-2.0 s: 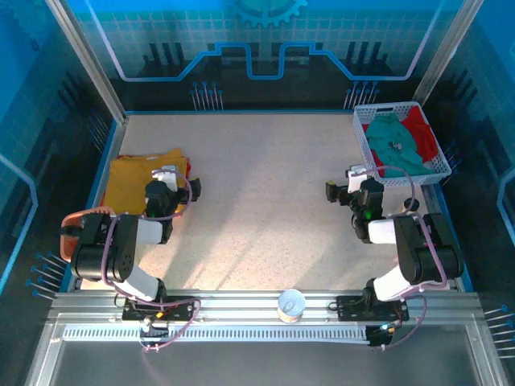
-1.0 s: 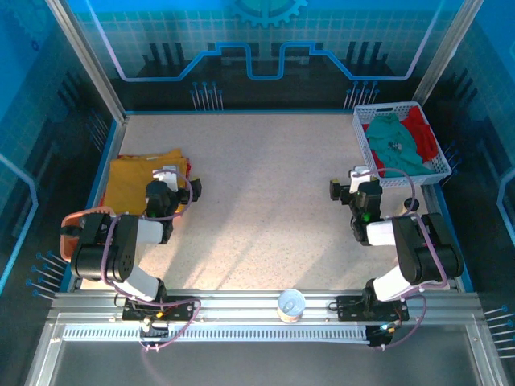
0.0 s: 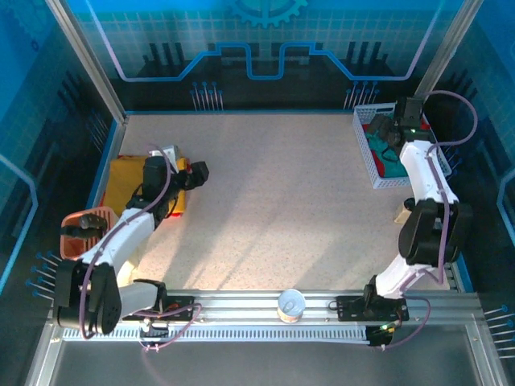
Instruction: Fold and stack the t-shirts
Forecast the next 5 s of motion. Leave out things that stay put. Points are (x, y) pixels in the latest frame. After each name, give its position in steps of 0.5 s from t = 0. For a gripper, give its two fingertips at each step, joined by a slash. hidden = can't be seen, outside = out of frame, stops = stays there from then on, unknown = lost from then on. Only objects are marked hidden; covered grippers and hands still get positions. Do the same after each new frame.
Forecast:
teal t-shirt: (394, 146) (393, 146) (390, 146) (381, 147) (372, 147) (349, 158) (306, 184) (280, 201) (280, 200) (282, 198) (301, 163)
red t-shirt: (403, 142) (403, 142) (403, 143) (402, 145) (402, 147) (401, 150) stops
left gripper: (171, 175)/(204, 169) (174, 191)/(207, 183) (178, 204)/(209, 194) (180, 203)/(211, 193) (183, 202)/(213, 192) (185, 201)/(216, 191) (187, 200)/(218, 191) (200, 198)/(231, 191) (217, 197)/(249, 192) (218, 200)/(250, 195) (200, 199)/(233, 191)
right gripper: (369, 130)/(395, 143) (373, 138)/(393, 150) (375, 143)/(389, 154) (369, 137)/(379, 144) (363, 131)/(370, 135) (343, 147)/(353, 147) (304, 196)/(326, 193) (290, 219)/(320, 219) (305, 207)/(328, 212) (303, 198)/(310, 200) (294, 155)/(298, 154)

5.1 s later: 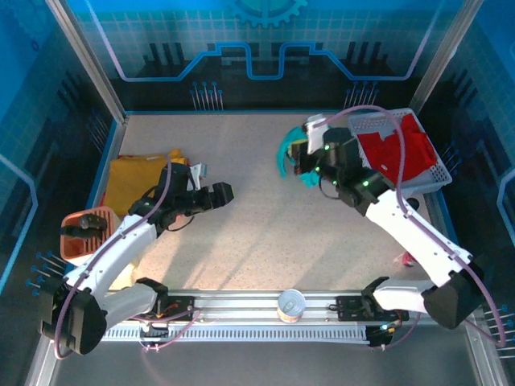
teal t-shirt: (304, 158) (266, 214) (264, 218) (264, 218) (264, 218) (257, 217) (248, 216) (242, 215) (263, 200) (289, 199) (294, 199)
left gripper: (198, 199)/(230, 191) (196, 199)/(228, 193) (233, 216)/(265, 217) (265, 232)/(293, 241) (278, 239)/(291, 245) (252, 226)/(259, 229) (214, 207)/(220, 208) (201, 203)/(206, 204) (200, 194)/(207, 195) (226, 189)/(257, 192) (271, 200)/(290, 202)
right gripper: (292, 149)/(297, 148) (263, 214)/(290, 203) (293, 201)/(324, 203) (313, 199)/(342, 209) (320, 200)/(349, 214) (309, 201)/(336, 215) (292, 202)/(317, 215) (295, 200)/(302, 204) (317, 167)/(320, 170) (331, 196)/(335, 199) (337, 203)/(341, 205)

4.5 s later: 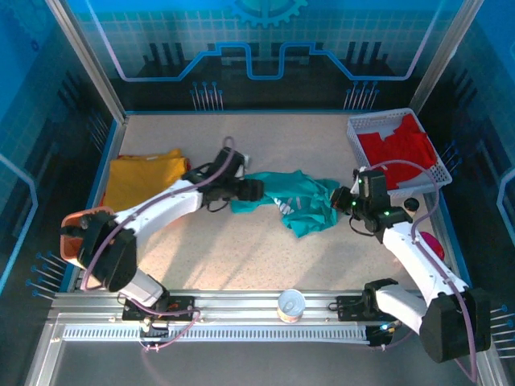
teal t-shirt: (291, 199) (294, 200) (294, 202) (282, 211) (270, 220) (268, 222) (266, 224) (264, 224) (265, 201) (268, 189) (268, 189)
left gripper: (228, 189)/(261, 191) (274, 201)/(292, 203) (301, 214)/(306, 215) (251, 232)/(255, 231) (200, 250)/(204, 248) (231, 220)/(246, 223) (261, 190)/(288, 199) (270, 202)/(274, 203) (229, 163)/(239, 163) (204, 169)/(232, 167) (209, 222)/(238, 223)
right gripper: (332, 199)/(336, 201) (338, 203)/(341, 206) (343, 207)/(346, 209) (345, 209)/(348, 211) (348, 211)/(351, 213) (340, 207)/(354, 216) (332, 204)/(358, 219) (339, 208)/(344, 211) (339, 183)/(348, 187) (325, 161)/(354, 173) (331, 186)/(357, 198)

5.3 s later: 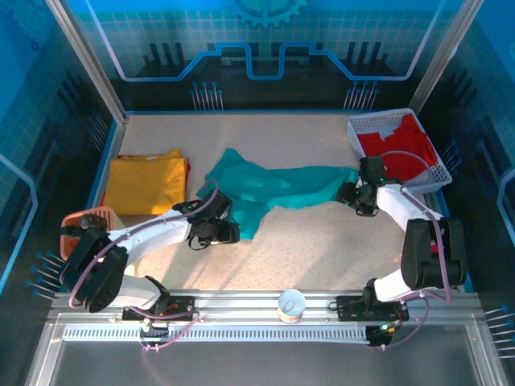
teal t-shirt: (268, 189) (268, 189) (268, 188) (270, 184) (271, 191) (268, 213) (266, 226) (266, 228) (266, 228) (265, 227) (268, 218)
left gripper: (209, 236)/(237, 236) (227, 231)/(235, 231) (223, 220)/(228, 220) (207, 188)/(212, 188) (194, 193)/(199, 192) (178, 227)/(195, 220) (179, 224)/(205, 216) (192, 199)/(219, 192) (206, 176)/(230, 170) (220, 169)/(232, 166) (220, 163)/(224, 162)
right gripper: (338, 197)/(358, 208) (342, 195)/(350, 200) (342, 191)/(346, 193) (347, 181)/(351, 183) (353, 196)/(357, 199) (351, 224)/(369, 236) (345, 218)/(372, 235) (341, 203)/(368, 219) (338, 196)/(366, 210) (341, 195)/(355, 202) (344, 181)/(349, 183)

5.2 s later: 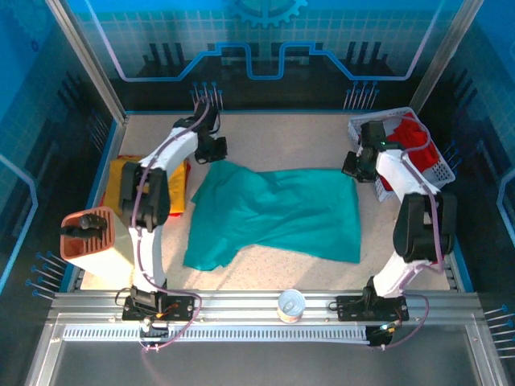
teal t-shirt: (270, 211) (266, 228) (264, 234) stops
left gripper: (216, 159)/(220, 158) (190, 211)/(195, 210) (176, 226)/(201, 218) (186, 203)/(207, 197) (192, 203)/(203, 199) (190, 201)/(204, 195) (191, 200)/(205, 194) (198, 194)/(203, 192) (200, 194)/(208, 193) (207, 229)/(232, 231) (193, 229)/(218, 221)
right gripper: (344, 170)/(349, 173) (347, 218)/(351, 220) (330, 224)/(359, 235) (340, 219)/(363, 231) (344, 228)/(355, 235) (344, 230)/(353, 236) (345, 228)/(351, 232) (345, 222)/(349, 224) stops

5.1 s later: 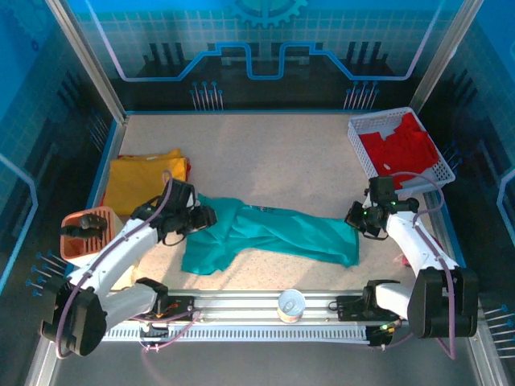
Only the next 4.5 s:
teal t-shirt: (264, 233) (264, 233) (264, 232) (264, 230) (268, 207) (272, 192) stops
left gripper: (189, 228)/(214, 218) (190, 235)/(210, 223) (199, 215)/(211, 208) (208, 189)/(212, 187) (212, 135)/(216, 134) (219, 113)/(224, 113) (204, 122)/(223, 122) (186, 151)/(217, 149) (185, 200)/(213, 193) (184, 250)/(210, 238)
right gripper: (346, 220)/(350, 222) (346, 220)/(350, 222) (347, 215)/(351, 217) (348, 209)/(352, 211) (354, 161)/(358, 163) (353, 128)/(357, 130) (338, 129)/(354, 138) (329, 152)/(357, 168) (338, 188)/(364, 206) (347, 224)/(371, 243)

